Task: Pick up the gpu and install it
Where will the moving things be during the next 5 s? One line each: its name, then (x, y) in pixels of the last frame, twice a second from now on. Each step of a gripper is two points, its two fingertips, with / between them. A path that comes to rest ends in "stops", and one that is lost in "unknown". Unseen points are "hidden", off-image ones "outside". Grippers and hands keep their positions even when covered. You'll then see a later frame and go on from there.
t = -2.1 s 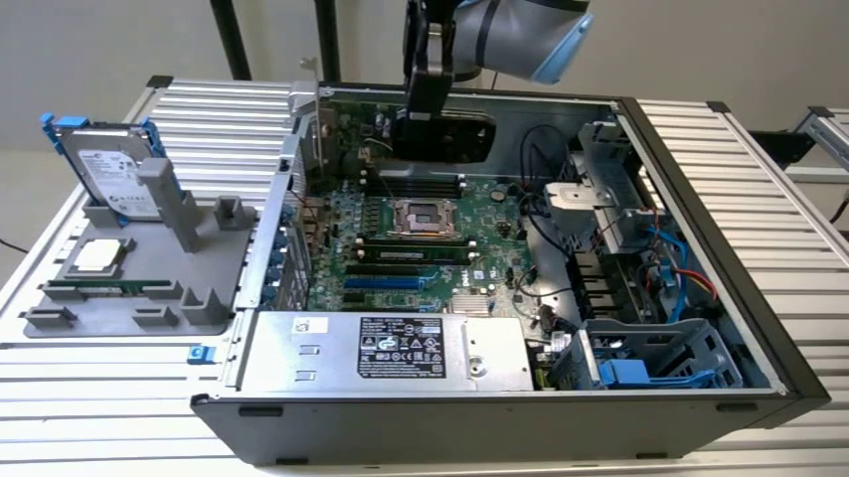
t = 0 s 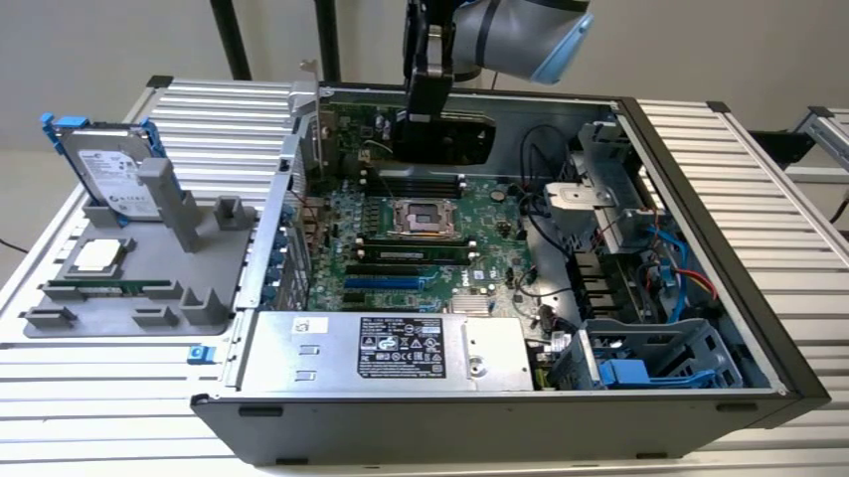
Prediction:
graphics card with black cooler: (402, 134) (402, 134) (402, 135) (402, 138) (402, 140) (402, 144) (402, 147) (402, 151) (402, 154) stops
gripper: (414, 132)/(414, 132) (414, 132)/(414, 132) (414, 134)/(414, 134) (414, 137)/(414, 137) (414, 140)/(414, 140) (414, 143)/(414, 143) (414, 146)/(414, 146) (414, 150)/(414, 150) (413, 154)/(413, 154) stops

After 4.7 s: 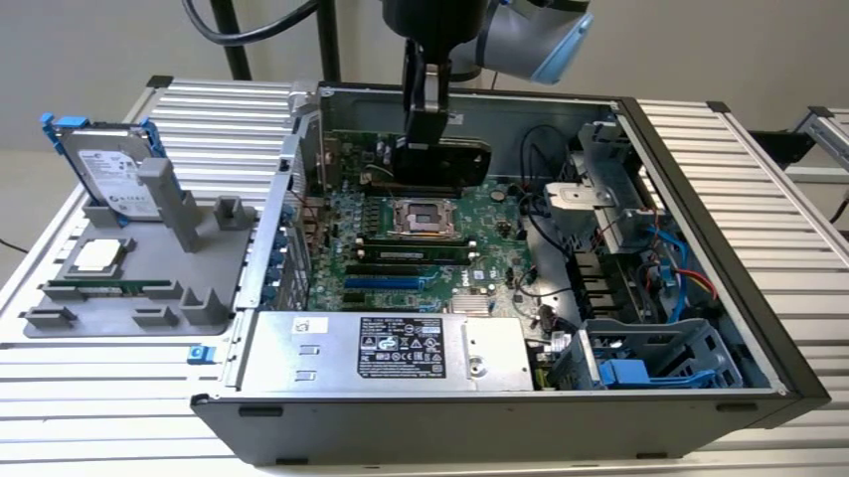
graphics card with black cooler: (402, 158) (402, 159) (402, 159) (402, 160) (402, 161) (402, 163) (402, 166) (402, 170) (402, 175) stops
gripper: (413, 157)/(413, 157) (413, 160)/(413, 160) (413, 160)/(413, 160) (413, 160)/(413, 160) (413, 160)/(413, 160) (413, 161)/(413, 161) (413, 165)/(413, 165) (412, 171)/(412, 171) (411, 176)/(411, 176) stops

